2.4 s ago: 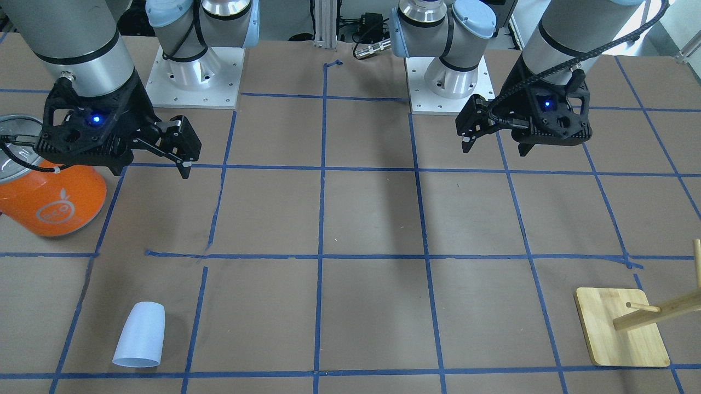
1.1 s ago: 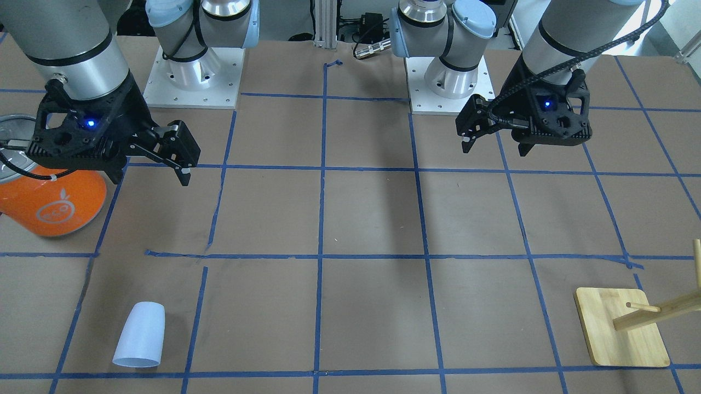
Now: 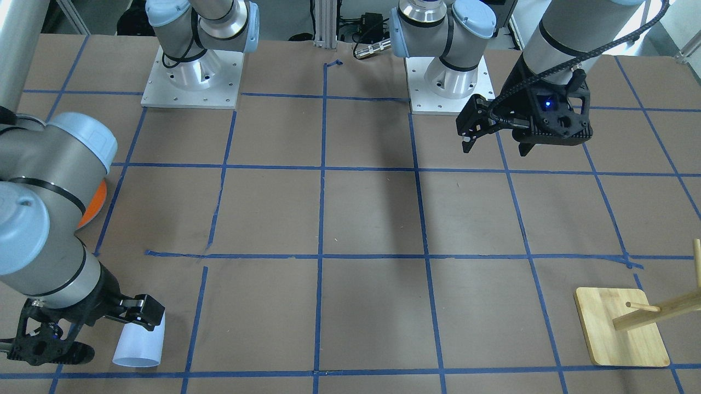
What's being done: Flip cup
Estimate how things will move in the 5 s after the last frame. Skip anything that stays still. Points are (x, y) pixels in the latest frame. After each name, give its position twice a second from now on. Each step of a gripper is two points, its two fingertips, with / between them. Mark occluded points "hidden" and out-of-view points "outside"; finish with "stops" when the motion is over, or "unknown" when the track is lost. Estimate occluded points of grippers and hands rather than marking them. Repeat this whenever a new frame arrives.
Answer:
light blue cup: (140, 335) (140, 335) (142, 335) (144, 335) (147, 334) (148, 334) (140, 335) (135, 335) (164, 321) (207, 308) (263, 296)
robot's right gripper: (151, 324)/(97, 320) (157, 344)/(107, 340) (158, 352)/(110, 348) (168, 349)/(121, 349) (173, 347)/(127, 350) (170, 346)/(130, 350) (153, 348)/(134, 350) (146, 349)/(134, 350) (163, 337)/(151, 338) (214, 316)/(202, 319) (275, 297)/(265, 302)

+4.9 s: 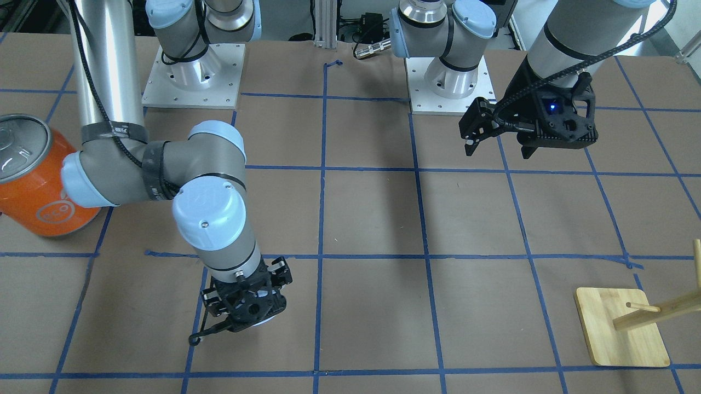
light blue cup: (253, 300) (289, 285) (326, 271) (344, 262) stops
robot's right gripper: (261, 302)/(250, 307) (311, 285)/(303, 293) (341, 273)/(338, 282) (360, 258)/(360, 267) (353, 257)/(354, 266) (353, 257)/(354, 266) (353, 257)/(354, 265) (353, 257)/(354, 265) (353, 247)/(355, 272) (353, 240)/(357, 275) (354, 238)/(358, 274)

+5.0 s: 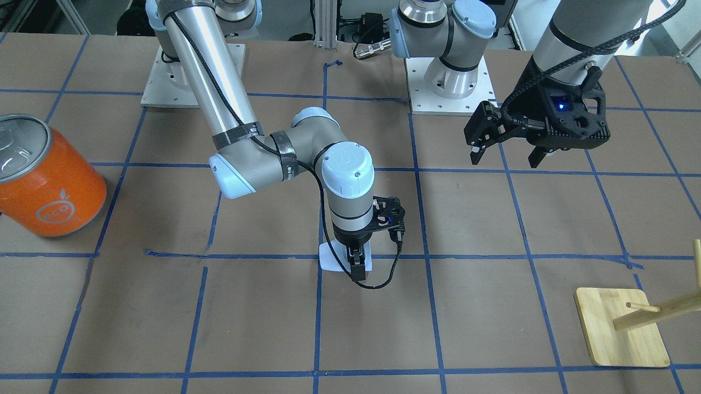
robot's right gripper: (354, 238)/(358, 274) (352, 233)/(354, 270) (327, 220)/(322, 260) (281, 196)/(260, 238) (249, 174)/(216, 213) (219, 156)/(170, 188) (187, 144)/(122, 164) (153, 136)/(84, 145) (150, 127)/(83, 128) (165, 127)/(101, 123) (175, 130)/(112, 127)

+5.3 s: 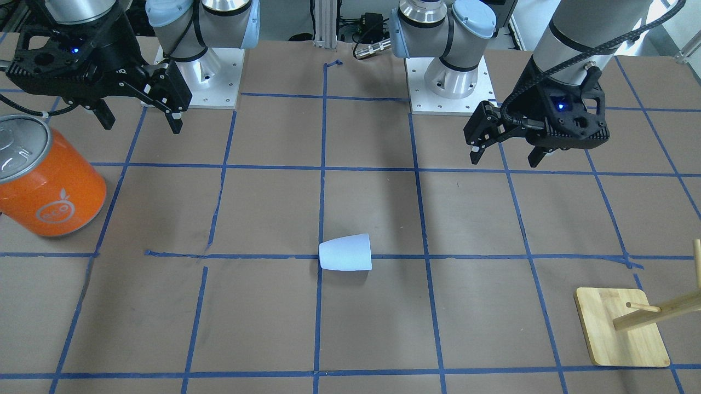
light blue cup: (346, 254) (346, 254) (346, 254) (346, 254) (346, 254) (346, 254) (346, 254) (346, 254) (352, 255) (369, 269) (401, 303)
robot's left gripper: (528, 164)/(475, 161) (528, 164)/(475, 161) (527, 165)/(475, 162) (511, 188)/(461, 184) (443, 240)/(404, 229) (396, 255)/(367, 244) (375, 256)/(351, 245) (362, 255)/(342, 247) (350, 252)/(346, 251) (351, 260)/(348, 259) (379, 290)/(376, 289)

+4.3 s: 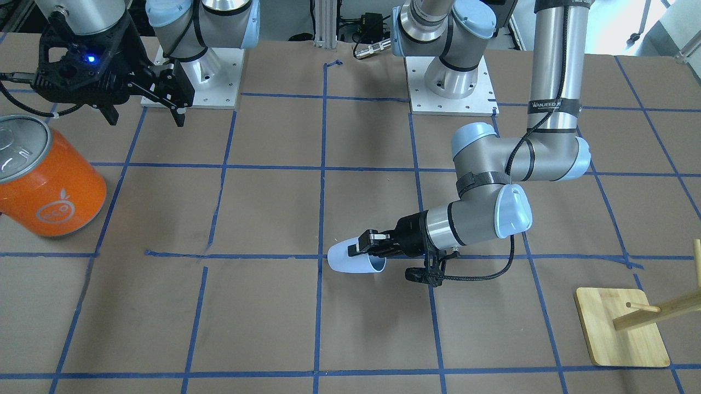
light blue cup: (356, 256) (388, 290) (426, 312) (474, 313) (516, 313) (505, 310) stops
robot's left gripper: (350, 254)/(347, 254) (358, 271)/(355, 271) (421, 315)/(418, 315) (483, 311)/(479, 310) (504, 313)/(500, 313) (490, 312)/(486, 312) (494, 310)/(490, 310) (495, 312)/(490, 311) (514, 310)/(477, 305) (497, 265)/(446, 255) (483, 203)/(430, 190)

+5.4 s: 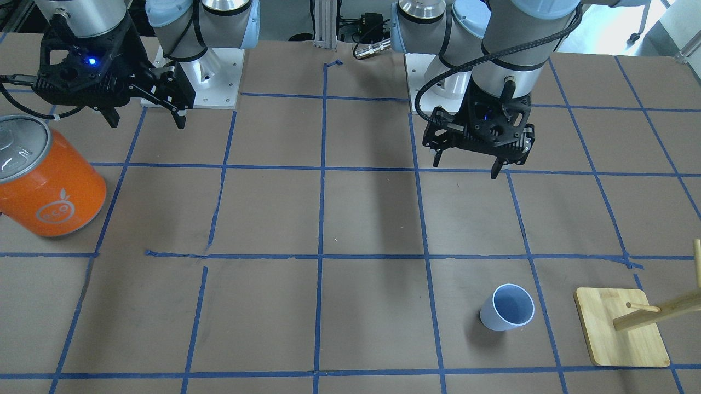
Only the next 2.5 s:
robot's left gripper: (491, 177)/(439, 166) (520, 160)/(465, 152) (514, 155)/(460, 146) (508, 151)/(454, 142) (518, 153)/(463, 148) (517, 153)/(462, 149)

